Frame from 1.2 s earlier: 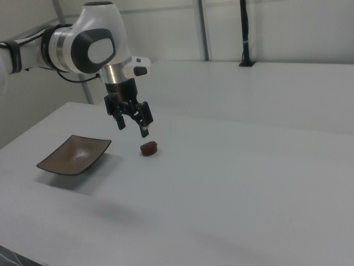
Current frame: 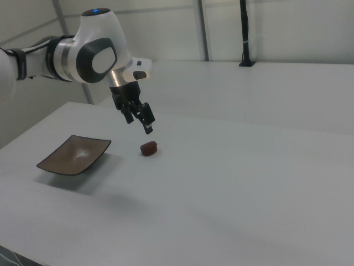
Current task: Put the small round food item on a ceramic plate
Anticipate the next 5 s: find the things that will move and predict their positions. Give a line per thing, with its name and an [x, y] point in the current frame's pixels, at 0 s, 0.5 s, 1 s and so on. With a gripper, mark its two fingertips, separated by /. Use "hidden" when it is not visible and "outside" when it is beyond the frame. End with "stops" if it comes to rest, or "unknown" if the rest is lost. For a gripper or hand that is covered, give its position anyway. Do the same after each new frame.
small reddish-brown food item: [149, 149] [149, 149] [149, 148] [149, 148] [149, 146] [145, 142] [119, 143] [92, 144] [82, 148] [80, 155] [78, 160]
gripper: [150, 132]/[133, 123] [146, 133]/[136, 119] [154, 142]/[148, 128] [152, 155]/[146, 141] [151, 152]/[149, 147] [149, 145]/[148, 142] [126, 130]/[125, 128] [93, 141]/[92, 140] [88, 150]/[80, 144] [89, 149]/[76, 140] [99, 139]/[82, 135]

